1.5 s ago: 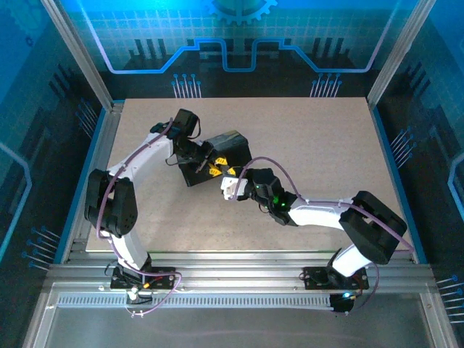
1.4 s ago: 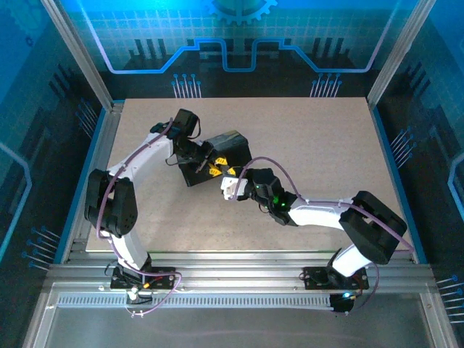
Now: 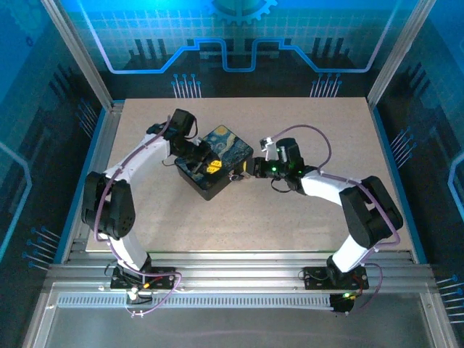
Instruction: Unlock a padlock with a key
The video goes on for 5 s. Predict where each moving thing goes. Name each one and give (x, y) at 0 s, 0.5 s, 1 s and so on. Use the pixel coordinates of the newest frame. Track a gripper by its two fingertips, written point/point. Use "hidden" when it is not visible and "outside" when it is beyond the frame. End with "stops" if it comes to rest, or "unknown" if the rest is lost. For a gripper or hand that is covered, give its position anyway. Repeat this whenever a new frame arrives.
black box with Starry Night lid: (214, 162) (214, 162) (213, 162) (209, 159) (209, 155) (208, 153) (206, 150) (205, 147) stops
small dark padlock: (236, 175) (236, 175) (235, 175) (232, 173) (233, 165) (233, 161) (233, 157) (234, 155) (245, 156) (259, 158) (274, 161)
small metal key with ring: (233, 178) (233, 178) (232, 177) (229, 174) (230, 166) hidden hidden hidden hidden hidden (270, 166)
robot's left gripper: (217, 168)/(219, 166) (189, 163)/(197, 159) (183, 153)/(192, 150) (183, 154)/(192, 152) (184, 162)/(193, 160) (191, 165)/(199, 163) (194, 164)/(202, 163) (198, 163)/(205, 162) (200, 162)/(206, 161) (198, 164)/(204, 162) (188, 164)/(197, 162)
robot's right gripper: (245, 164)/(248, 165) (243, 174)/(249, 171) (236, 181)/(241, 175) (235, 179)/(236, 178) (238, 172)/(239, 171) (240, 167)/(242, 167) (237, 160)/(238, 160) (235, 152)/(236, 152) (234, 146)/(235, 146) (252, 138)/(253, 138) (268, 153)/(271, 155)

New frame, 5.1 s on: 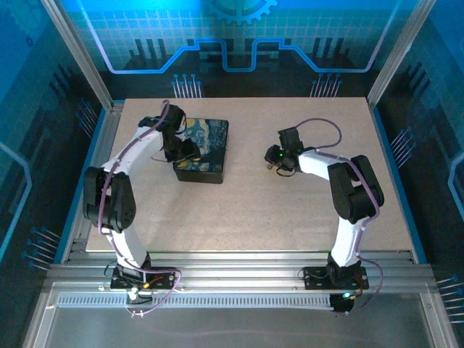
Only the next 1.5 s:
robot's left gripper: (185, 162)/(195, 159) (155, 159)/(179, 157) (146, 160)/(171, 159) (148, 158)/(172, 158)
robot's right gripper: (270, 155)/(277, 159) (286, 142)/(310, 146) (304, 172)/(329, 172) (305, 164)/(329, 164)

